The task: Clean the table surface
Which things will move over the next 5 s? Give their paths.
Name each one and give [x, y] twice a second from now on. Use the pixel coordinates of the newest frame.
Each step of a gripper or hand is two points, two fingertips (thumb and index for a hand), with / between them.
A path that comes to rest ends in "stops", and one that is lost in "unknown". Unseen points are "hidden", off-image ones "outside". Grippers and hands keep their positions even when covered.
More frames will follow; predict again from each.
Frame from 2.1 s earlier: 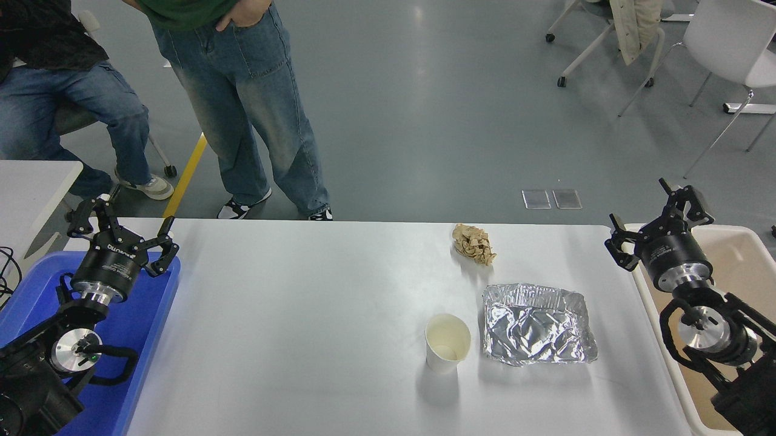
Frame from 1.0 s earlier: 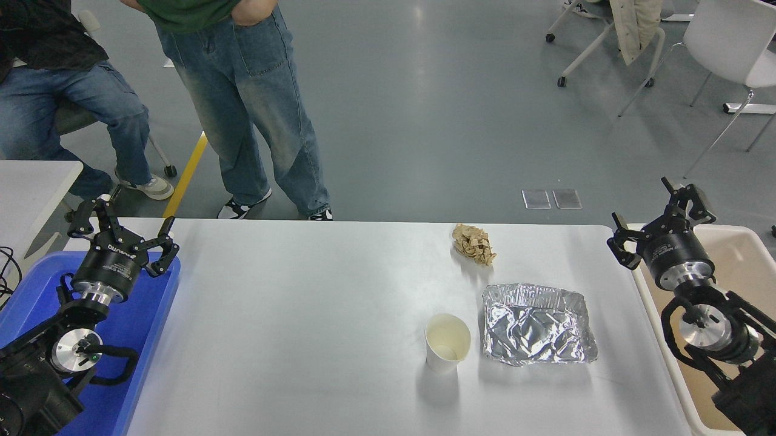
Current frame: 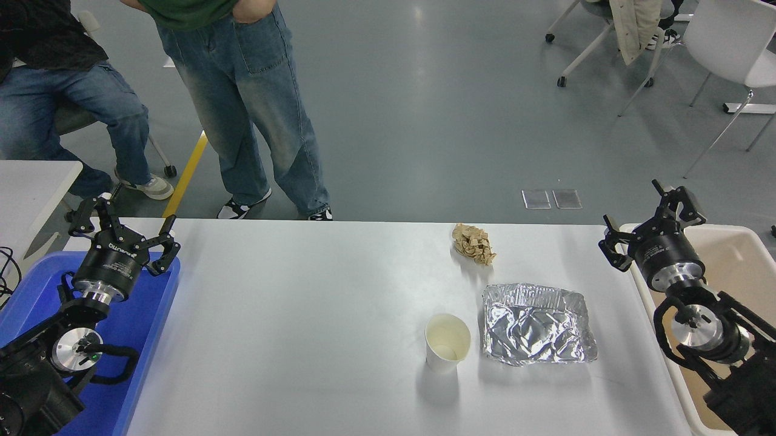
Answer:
white paper cup: [447, 343] [447, 343] [447, 343] [447, 343] [447, 343] [447, 343] [447, 343] [447, 343] [448, 342] [451, 343] [465, 339]
robot's right gripper: [658, 178]/[612, 210] [631, 185]/[595, 224] [564, 193]/[555, 238] [497, 242]/[515, 275] [459, 295]/[492, 304] [435, 341]/[473, 331] [435, 337]/[472, 325] [433, 335]/[468, 325] [441, 334]/[457, 329] [461, 331]/[461, 331] [466, 330]/[466, 330]

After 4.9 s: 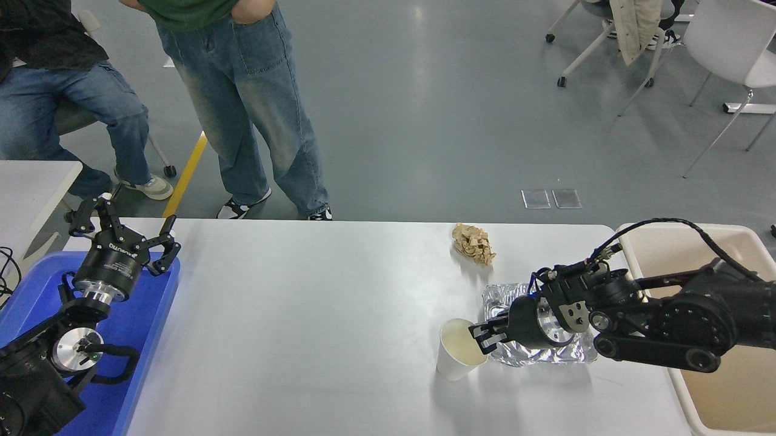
white paper cup: [461, 349] [484, 298] [579, 223] [672, 176] [736, 197] [765, 255] [769, 305] [760, 321] hidden hidden hidden
robot's right gripper: [467, 333]/[467, 333] [492, 281]/[492, 281] [578, 198]/[578, 198] [719, 155]/[719, 155] [769, 192]/[769, 192] outside outside [767, 315]/outside [761, 314]/outside [763, 313]/outside [737, 267]/[757, 311]

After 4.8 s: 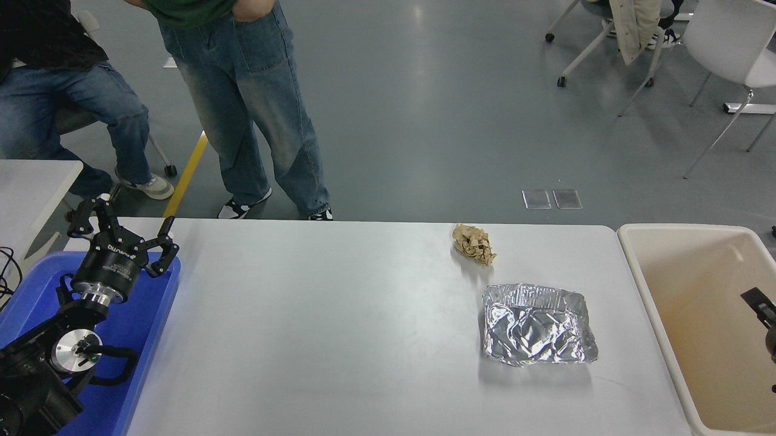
robot's right gripper: [753, 295]/outside [705, 229]/[709, 273] [655, 168]/[636, 214] [656, 148]/[617, 192] [660, 196]/[620, 236] [659, 209]/[620, 248] [599, 207]/[594, 249] [574, 248]/[605, 272] [576, 287]/[618, 295] [556, 309]/[597, 309] [570, 319]/[612, 315]

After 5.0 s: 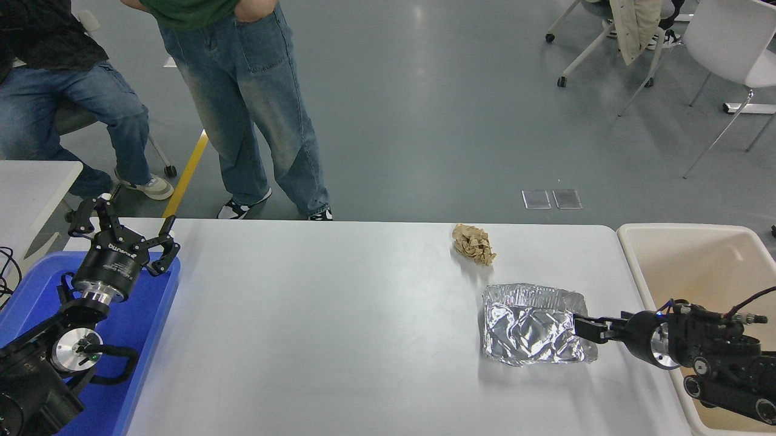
aluminum foil tray: [538, 323] [538, 323] [524, 325] [527, 331] [545, 316] [585, 280] [635, 245] [699, 232] [721, 264] [729, 287] [736, 298]
robot's right gripper: [570, 319]/[612, 316] [556, 325]/[588, 322] [559, 327]/[559, 327] [563, 325]/[563, 325] [577, 308]/[577, 308] [630, 269]/[630, 269] [677, 241]/[677, 241] [746, 240]/[746, 240] [768, 288]/[768, 288] [770, 319]/[770, 319] outside

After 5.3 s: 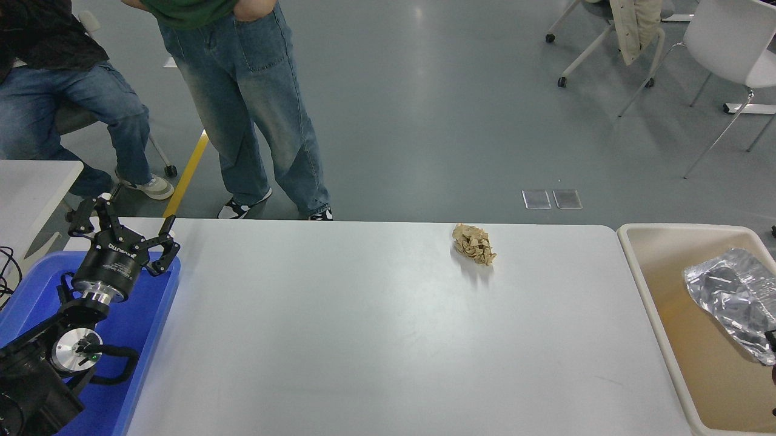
person's hand: [235, 6]/[235, 18] [235, 6]/[235, 18] [235, 6]/[235, 18] [234, 6]/[234, 18] [233, 6]/[233, 18] [235, 6]/[235, 18] [233, 5]/[236, 16] [334, 86]/[335, 105] [438, 171]/[434, 198] [409, 166]/[407, 192] [285, 81]/[294, 93]
robot's right gripper: outside [772, 327]/outside outside outside [725, 242]/[701, 283] [677, 181]/[634, 217] [634, 183]/[585, 211] [646, 186]/[594, 210] [632, 184]/[584, 213] [563, 182]/[543, 226] [510, 205]/[529, 241]

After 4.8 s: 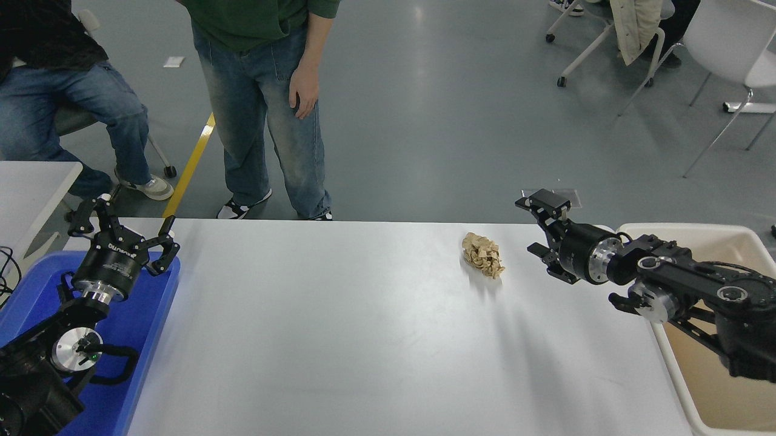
crumpled brown paper: [483, 256] [483, 256] [483, 256] [483, 256] [483, 256] [483, 254] [481, 253] [483, 259] [484, 279] [474, 277] [441, 264]
person's hand: [292, 105]/[298, 119] [272, 32]/[284, 41] [237, 3]/[248, 12] [235, 4]/[244, 15] [233, 2]/[244, 19] [227, 4]/[239, 19] [240, 15]/[245, 28] [479, 227]/[471, 236] [445, 205]/[441, 217] [290, 74]/[301, 91] outside
robot's right gripper: [524, 195]/[529, 237] [483, 212]/[519, 229] [474, 218]/[515, 213] [482, 226]/[523, 214] [474, 231]/[514, 227] [454, 240]/[492, 243] [462, 261]/[499, 262] [468, 266]/[495, 265] [479, 275]/[479, 275] [471, 273]/[471, 273] [437, 255]/[437, 255]

